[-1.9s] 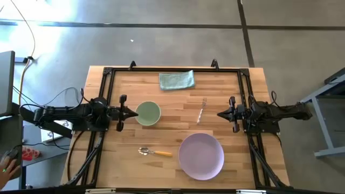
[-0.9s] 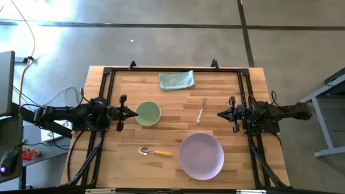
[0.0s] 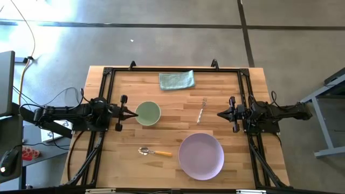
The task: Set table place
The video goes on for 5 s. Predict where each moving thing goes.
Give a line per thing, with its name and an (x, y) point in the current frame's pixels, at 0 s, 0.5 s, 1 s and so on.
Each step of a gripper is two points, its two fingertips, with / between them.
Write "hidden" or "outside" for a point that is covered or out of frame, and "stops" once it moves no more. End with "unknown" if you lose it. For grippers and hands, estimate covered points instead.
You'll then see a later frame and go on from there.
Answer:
green bowl: (148, 114) (148, 114) (148, 114) (148, 114) (148, 114) (148, 114) (149, 113) (162, 95) (169, 84) stops
robot's left gripper: (138, 116)/(138, 116) (138, 104)/(138, 104) (137, 100)/(137, 100) (142, 107)/(142, 108) (146, 100)/(146, 106) (147, 101)/(146, 106) (149, 103)/(149, 103) (163, 82)/(163, 82) (168, 67)/(168, 67) stops
robot's right gripper: (218, 115)/(218, 115) (218, 109)/(218, 109) (221, 94)/(221, 94) (217, 85)/(218, 85) (212, 80)/(215, 76) (209, 85)/(212, 82) (207, 85)/(209, 84) (203, 78)/(203, 78) (185, 84)/(185, 83) (179, 80)/(183, 75) (179, 78)/(181, 76)

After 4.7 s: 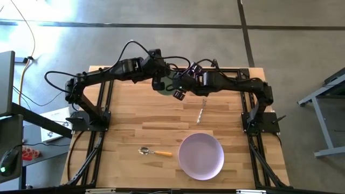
green bowl: (169, 83) (169, 82) (175, 87) (191, 80) (203, 104) (203, 149) (205, 154) (201, 156) stops
robot's left gripper: (166, 68)/(166, 68) (166, 68)/(166, 68) (167, 67)/(168, 76) (158, 64)/(159, 76) (153, 80)/(154, 93) (154, 82)/(154, 95) (154, 81)/(154, 94) (154, 81)/(154, 93) (153, 81)/(154, 94) (153, 85)/(154, 97) (151, 90)/(152, 102)
robot's right gripper: (179, 80)/(183, 75) (180, 76)/(180, 76) (183, 77)/(183, 77) (200, 69)/(200, 69) (217, 87)/(217, 87) (210, 139)/(210, 139) (214, 144)/(214, 144) (209, 146)/(209, 146) (209, 147)/(211, 144) (212, 130)/(215, 127) (224, 128)/(226, 126)

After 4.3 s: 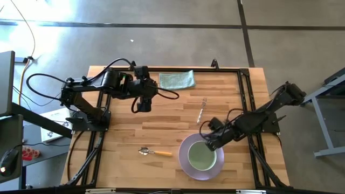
green bowl: (202, 156) (202, 156) (202, 156) (202, 156) (202, 156) (202, 156) (202, 156) (202, 156) (202, 155) (198, 152) (189, 139)
purple plate: (201, 156) (201, 156) (201, 156) (201, 156) (201, 156) (201, 156) (201, 156) (201, 156) (200, 156) (195, 151) (187, 139)
robot's left gripper: (154, 82)/(154, 94) (151, 90)/(152, 101) (151, 90)/(152, 102) (150, 90)/(152, 102) (151, 91)/(153, 103) (172, 110)/(171, 121) (184, 125)/(184, 136) (185, 130)/(186, 141) (184, 131)/(185, 141) (178, 128)/(179, 137) (172, 115)/(173, 124)
robot's right gripper: (209, 138)/(212, 135) (216, 125)/(219, 122) (221, 132)/(222, 132) (215, 122)/(217, 120) (217, 120)/(218, 119) (219, 115)/(221, 113) (224, 111)/(226, 109) stops

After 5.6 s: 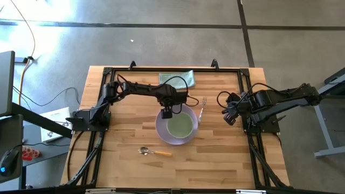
green bowl: (180, 125) (179, 124) (178, 124) (176, 124) (173, 124) stops
silver fork: (202, 111) (202, 111) (202, 111) (202, 111) (202, 111) (202, 111) (202, 111) (202, 111) (202, 111) (206, 113) (206, 117)
robot's left gripper: (164, 100)/(165, 109) (164, 93)/(165, 103) (153, 89)/(155, 99) (139, 88)/(142, 100) (139, 88)/(141, 100) (138, 85)/(139, 97) (137, 81)/(137, 93) (136, 79)/(136, 91) stops
robot's right gripper: (227, 111)/(229, 109) (226, 111)/(228, 109) (208, 118)/(208, 118) (191, 127)/(191, 127) (195, 116)/(195, 116) (201, 112)/(204, 111) (199, 110)/(205, 110) (200, 108)/(205, 108) (199, 110)/(204, 110) (205, 111)/(205, 111) (208, 124)/(208, 124)

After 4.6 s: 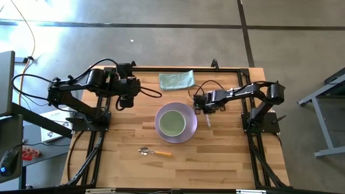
silver fork: (206, 114) (206, 118) (205, 122) (205, 125) stops
robot's left gripper: (135, 77)/(135, 89) (135, 77)/(135, 89) (135, 77)/(135, 89) (135, 77)/(136, 90) (134, 78)/(134, 90) (143, 111)/(139, 122) (142, 137)/(140, 147) (141, 144)/(141, 152) (140, 146)/(141, 154) (142, 150)/(143, 157) (143, 152)/(143, 152)
robot's right gripper: (206, 113)/(206, 113) (207, 125)/(207, 125) (204, 124)/(204, 124) (204, 123)/(204, 123) (204, 122)/(206, 122) (212, 107)/(215, 107) (215, 103)/(218, 102) stops

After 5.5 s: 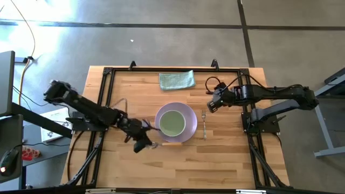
spoon with orange handle: (164, 144) (164, 125) (164, 105) (164, 92) (164, 91) (163, 89) (166, 89) (169, 90) (172, 91) (176, 103) (180, 115)
robot's left gripper: (152, 144)/(152, 144) (153, 108)/(153, 108) (153, 95)/(153, 95) (153, 94)/(153, 94) (153, 94)/(153, 94) (153, 93)/(153, 93) (153, 94)/(153, 94) (153, 93)/(153, 93) (154, 89)/(155, 94) (152, 85)/(154, 93) (152, 88)/(153, 95)
robot's right gripper: (213, 100)/(215, 99) (191, 96)/(192, 94) (184, 96)/(185, 94) (179, 96)/(180, 93) (175, 96)/(175, 93) (176, 89)/(176, 86) (169, 88)/(169, 85) (167, 88)/(167, 88) (175, 89)/(175, 89) (176, 113)/(176, 113) (178, 113)/(178, 113)

